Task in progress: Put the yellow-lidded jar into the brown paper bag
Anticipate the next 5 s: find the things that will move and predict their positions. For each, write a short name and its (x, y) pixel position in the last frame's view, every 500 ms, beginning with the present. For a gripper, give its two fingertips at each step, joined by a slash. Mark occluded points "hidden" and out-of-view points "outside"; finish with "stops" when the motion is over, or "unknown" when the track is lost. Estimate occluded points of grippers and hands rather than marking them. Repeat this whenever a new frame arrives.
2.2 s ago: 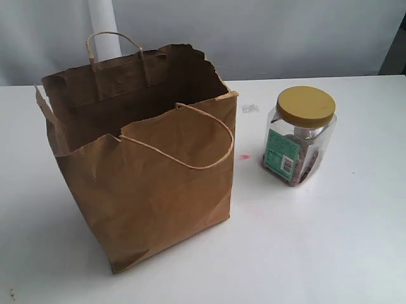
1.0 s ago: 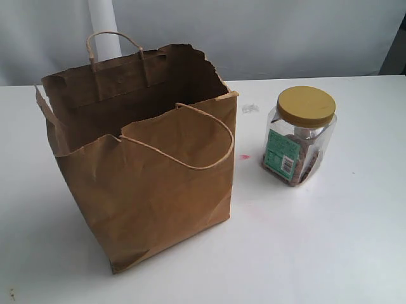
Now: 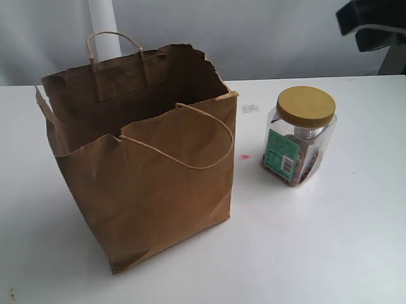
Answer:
yellow-lidded clear jar: (299, 136) (299, 136) (299, 136) (299, 136) (299, 136) (299, 136) (299, 137) (317, 97) (341, 41) (244, 12) (115, 22)
robot's right gripper: (362, 39)/(362, 39) (304, 76)/(304, 76) (295, 93)/(305, 88) (280, 93)/(339, 69) (283, 102)/(338, 85) (273, 116)/(323, 100) (276, 116)/(323, 103) (290, 103)/(340, 86) outside outside outside

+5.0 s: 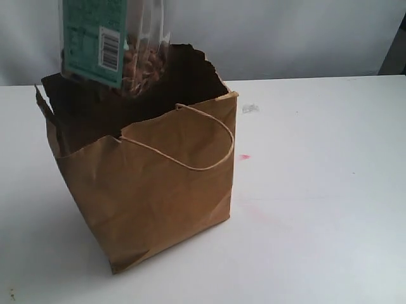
yellow-lidded clear jar: (115, 22) (138, 70) (165, 113) (170, 136) hidden hidden hidden hidden hidden hidden hidden
brown paper bag: (143, 152) (142, 151) (144, 149) (149, 146) (151, 142) (153, 139) (153, 139) (152, 139) (150, 139) stops
robot's right gripper: outside (109, 17)/(175, 12) (123, 76)/(183, 63) (132, 109)/(188, 94) (134, 136)/(185, 120) (134, 137)/(184, 120) (133, 138)/(184, 121) (129, 137)/(183, 118) (122, 130)/(178, 114) (109, 74)/(175, 62) (146, 31)/(154, 30)

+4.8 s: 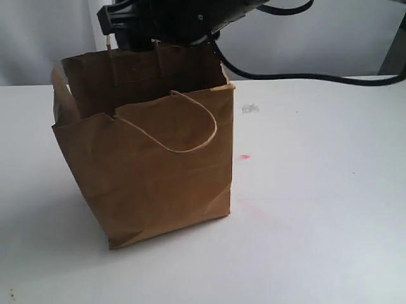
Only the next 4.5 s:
robot's right gripper: (121, 41)/(167, 35) (180, 40)/(180, 40) (336, 18)/(336, 18) outside outside outside outside outside stops

